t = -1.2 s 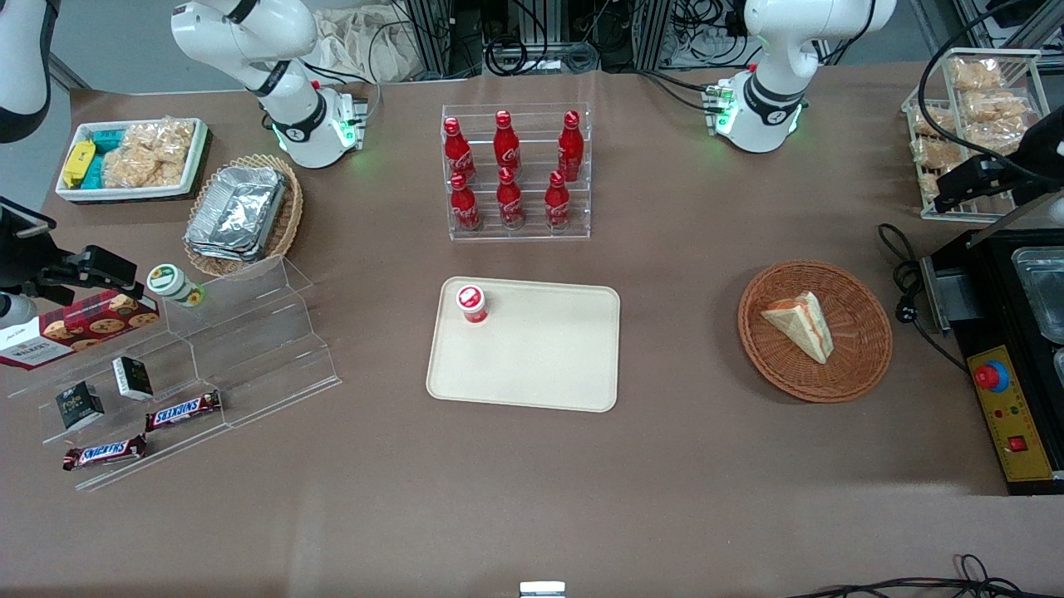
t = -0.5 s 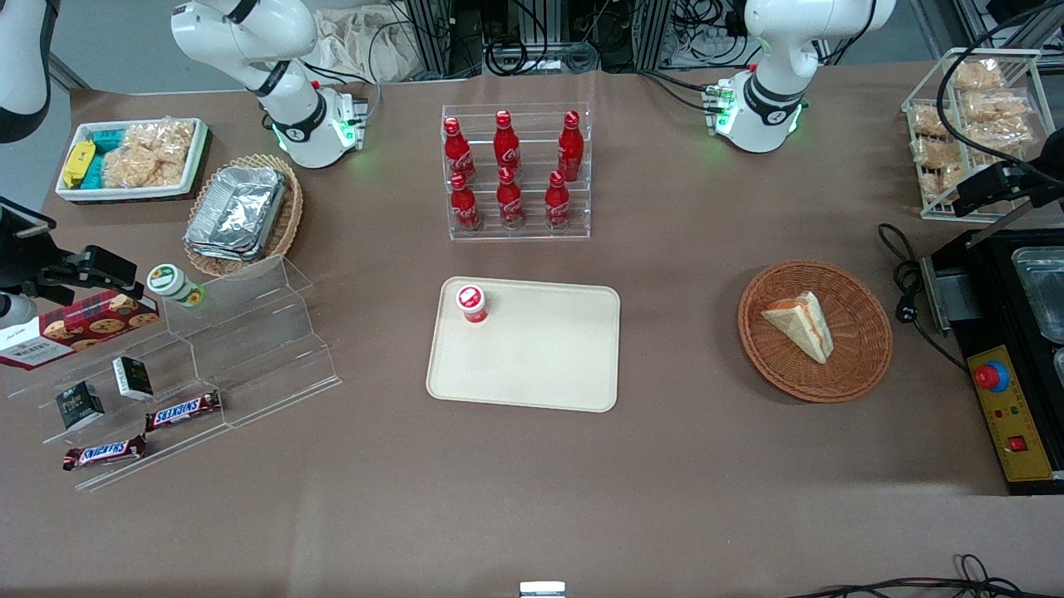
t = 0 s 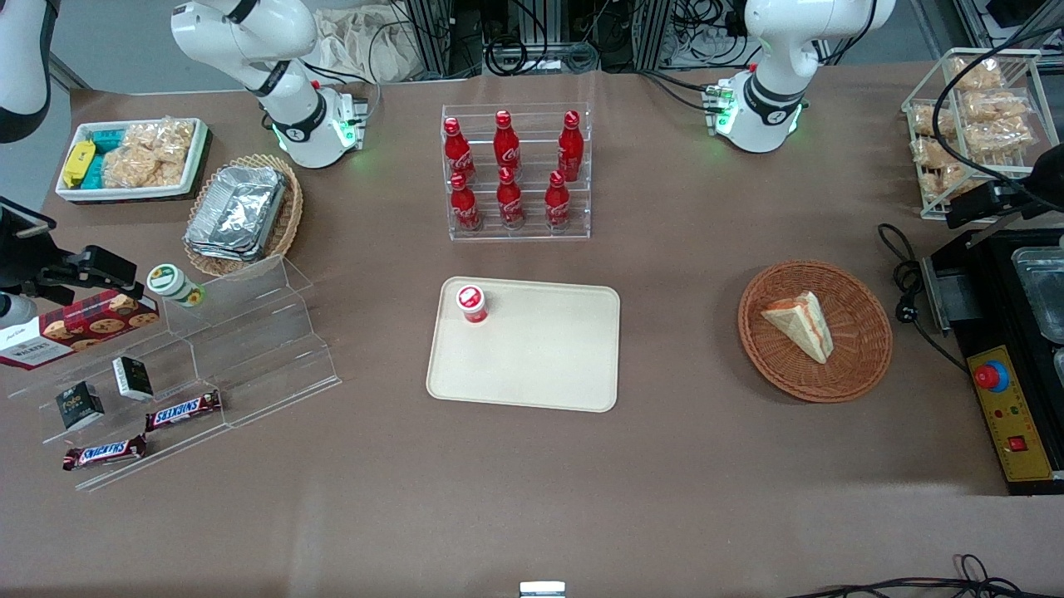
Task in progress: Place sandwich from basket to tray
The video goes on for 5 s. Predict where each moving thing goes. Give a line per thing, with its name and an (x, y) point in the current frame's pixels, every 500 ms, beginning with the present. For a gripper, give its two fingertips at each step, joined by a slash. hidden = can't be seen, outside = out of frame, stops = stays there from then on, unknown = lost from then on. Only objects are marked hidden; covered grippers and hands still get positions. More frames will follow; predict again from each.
triangular sandwich: (801, 324) (801, 324) (801, 324) (801, 324) (801, 324) (805, 327) (827, 323) (793, 288) (698, 278) (634, 318) (598, 333)
right gripper: outside (999, 294)/(1013, 276) (910, 331)/(925, 312) (833, 339)/(852, 317) (803, 337)/(823, 316) (803, 336)/(820, 317) (826, 329)/(843, 311) (791, 291)/(812, 276) (688, 277)/(716, 271) (621, 319)/(648, 319) (586, 333)/(612, 333)

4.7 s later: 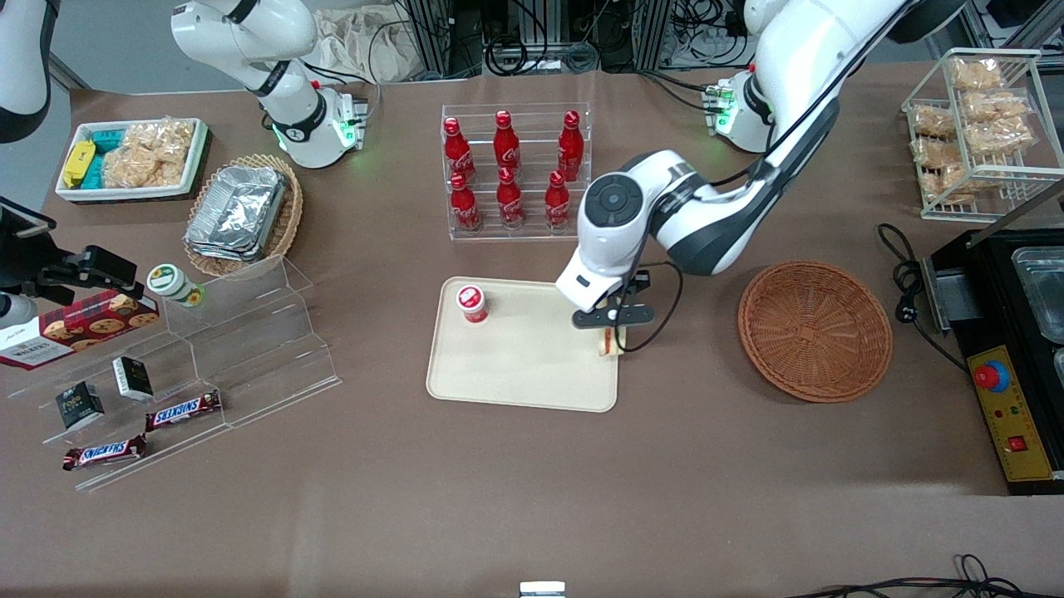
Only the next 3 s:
triangular sandwich: (610, 329) (588, 337) stops
right gripper: (598, 331)/(623, 331) (576, 335)/(602, 335) (577, 343)/(611, 343) (655, 340)/(689, 336) (738, 335)/(772, 328) (848, 309)/(875, 296) (968, 276)/(986, 256)

